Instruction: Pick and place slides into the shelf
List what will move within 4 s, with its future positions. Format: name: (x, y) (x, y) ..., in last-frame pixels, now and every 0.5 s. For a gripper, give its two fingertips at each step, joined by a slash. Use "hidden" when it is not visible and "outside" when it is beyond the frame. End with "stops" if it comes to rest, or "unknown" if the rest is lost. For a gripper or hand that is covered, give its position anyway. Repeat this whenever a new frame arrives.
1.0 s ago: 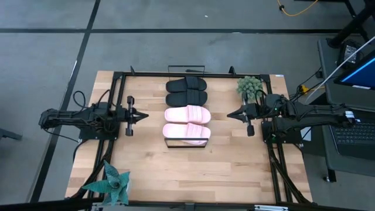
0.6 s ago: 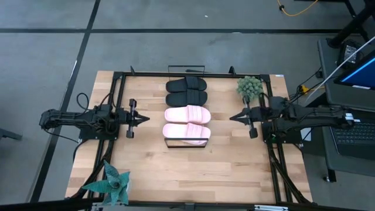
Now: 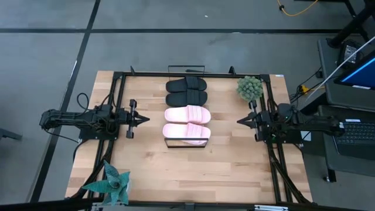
robot's right gripper: (238, 122)/(237, 122) (237, 123)/(237, 123) (235, 126)/(235, 125) (235, 126)/(235, 126) (235, 127)/(235, 127) (237, 130)/(237, 129) stops

